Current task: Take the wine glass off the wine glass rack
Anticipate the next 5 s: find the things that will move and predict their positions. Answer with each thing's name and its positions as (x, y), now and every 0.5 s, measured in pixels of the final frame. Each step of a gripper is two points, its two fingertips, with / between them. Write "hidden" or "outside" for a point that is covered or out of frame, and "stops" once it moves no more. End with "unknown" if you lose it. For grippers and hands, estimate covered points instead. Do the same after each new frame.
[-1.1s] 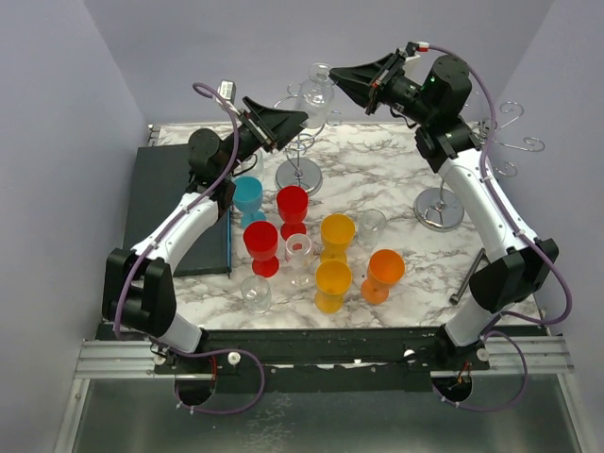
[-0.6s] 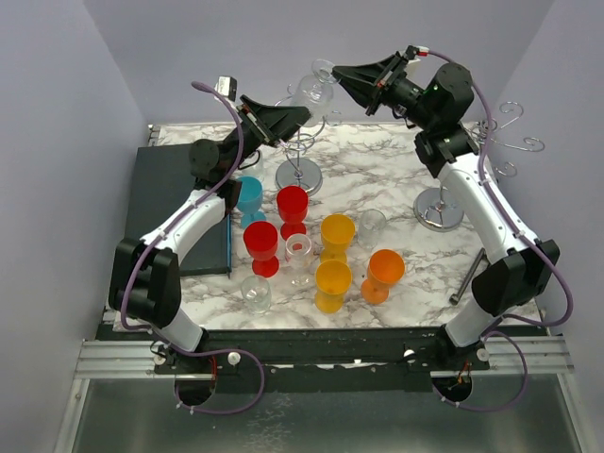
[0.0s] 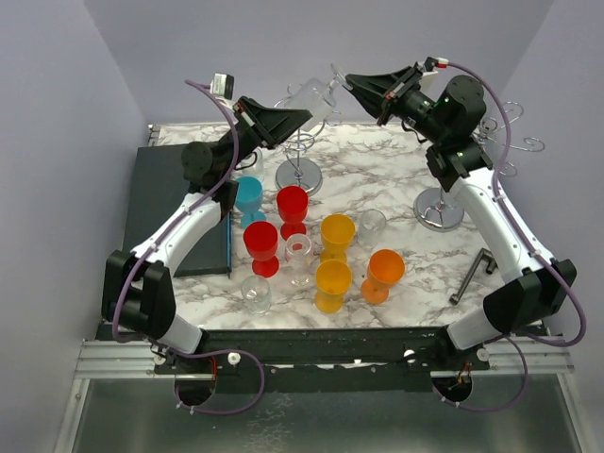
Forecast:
clear wine glass: (311, 100) (306, 128) (294, 179) (280, 236) (282, 271) (291, 291) (291, 300) stops
robot's left gripper: (308, 110)/(307, 110) (307, 113)/(307, 113) (296, 175)/(297, 175) (286, 234)/(287, 234) (289, 273)/(289, 273) (303, 292)/(303, 292) (306, 305)/(307, 305) (306, 309)/(306, 309) (305, 308)/(308, 309) (300, 306)/(305, 308) (300, 300)/(308, 303)
robot's right gripper: (345, 83)/(344, 84) (363, 89)/(370, 114) (373, 100)/(393, 119) (370, 111)/(395, 126) (372, 112)/(397, 127) (373, 112)/(400, 126) (372, 118)/(399, 131) stops

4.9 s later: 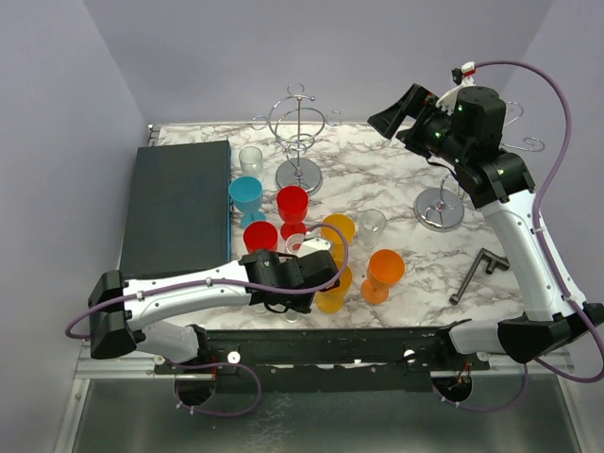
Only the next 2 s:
robot's left gripper: (300, 302)/(307, 305) (301, 281)/(313, 286) (284, 196)/(319, 201) (264, 132)/(300, 127) (268, 134)/(302, 126)
robot's right gripper: (372, 119)/(398, 133) (373, 118)/(399, 133) (381, 100)/(408, 114) (393, 97)/(420, 110) (400, 102)/(428, 113)

